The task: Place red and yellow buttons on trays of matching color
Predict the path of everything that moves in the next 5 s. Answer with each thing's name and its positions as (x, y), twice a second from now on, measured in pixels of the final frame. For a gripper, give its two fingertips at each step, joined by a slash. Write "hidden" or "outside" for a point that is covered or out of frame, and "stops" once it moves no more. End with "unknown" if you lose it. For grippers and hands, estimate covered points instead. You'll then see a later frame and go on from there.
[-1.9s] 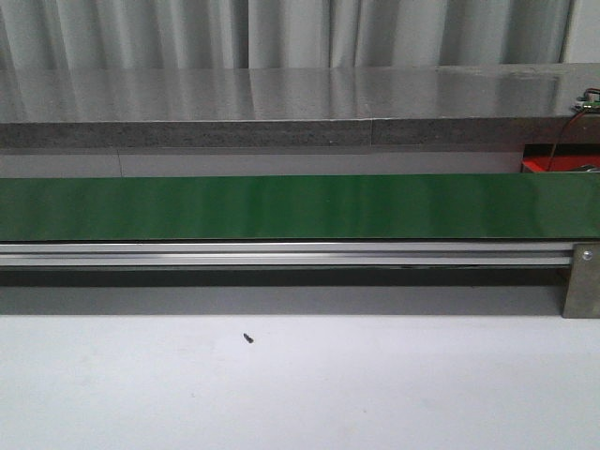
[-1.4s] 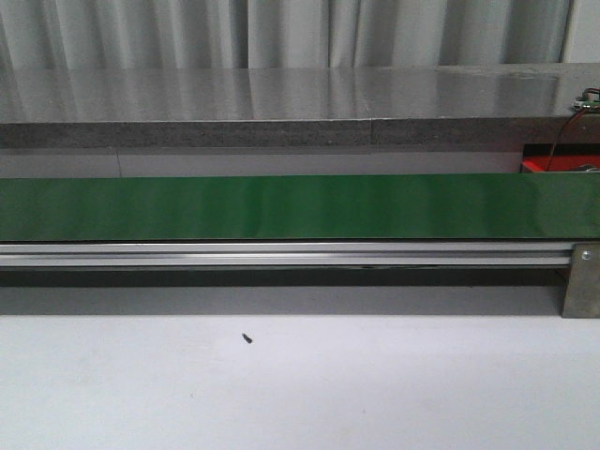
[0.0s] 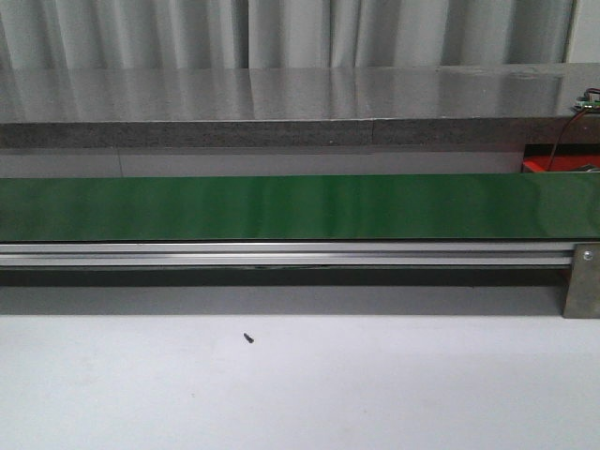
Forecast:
red push button with yellow tab: hidden hidden (4, 190) (25, 179) (57, 179) (92, 178) (129, 178) (165, 177) (202, 177) (238, 177) (275, 177)

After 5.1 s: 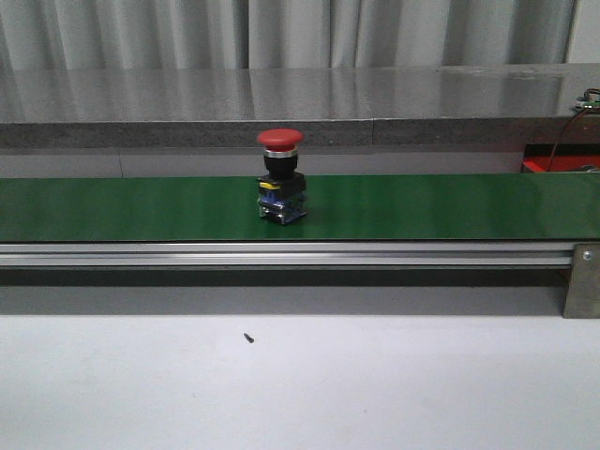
red push button with yellow tab: (282, 177) (320, 176) (357, 176) (391, 176) (428, 176) (467, 167) (507, 153) (531, 145) hidden hidden hidden
red push button with blue base: hidden hidden (15, 179) (43, 178) (77, 177) (113, 177) (151, 177) (189, 176) (226, 176) (262, 175) (300, 175)
robot's right gripper: outside outside outside outside outside (487, 106)/(554, 109) (483, 179)/(520, 177) (580, 97)/outside outside outside outside

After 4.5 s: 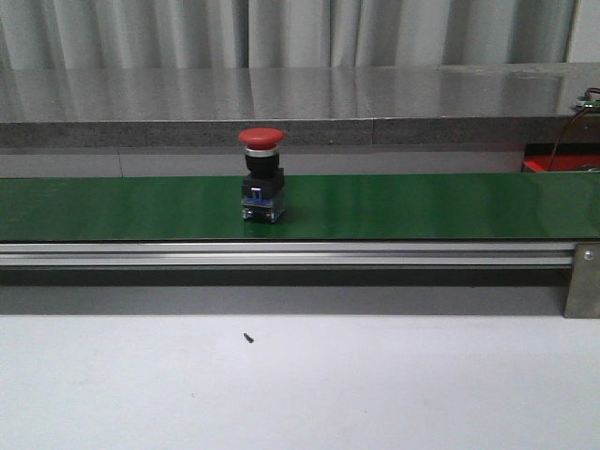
red push button with blue base: (262, 175) (300, 175) (336, 175) (372, 175) (408, 174) (434, 174) (523, 77) hidden hidden (598, 176) (594, 176)
robot's right gripper: outside outside outside (529, 116)/(577, 115) (424, 144)/(468, 142) (416, 171)/(446, 170) (502, 78)/(532, 77) outside (595, 154)/outside (583, 159)/outside (593, 56)/outside

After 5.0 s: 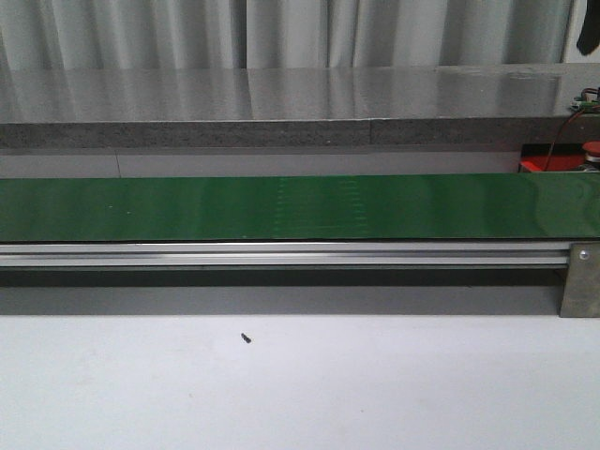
robot's right gripper: (593, 56)/outside outside outside outside stops

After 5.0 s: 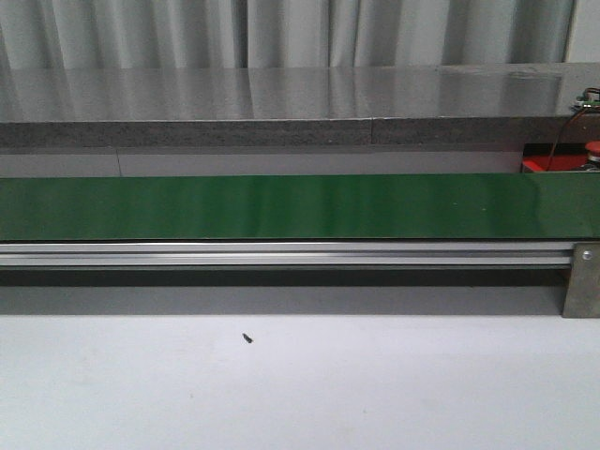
yellow push button: hidden hidden hidden hidden hidden hidden hidden hidden hidden (17, 177) (50, 176)

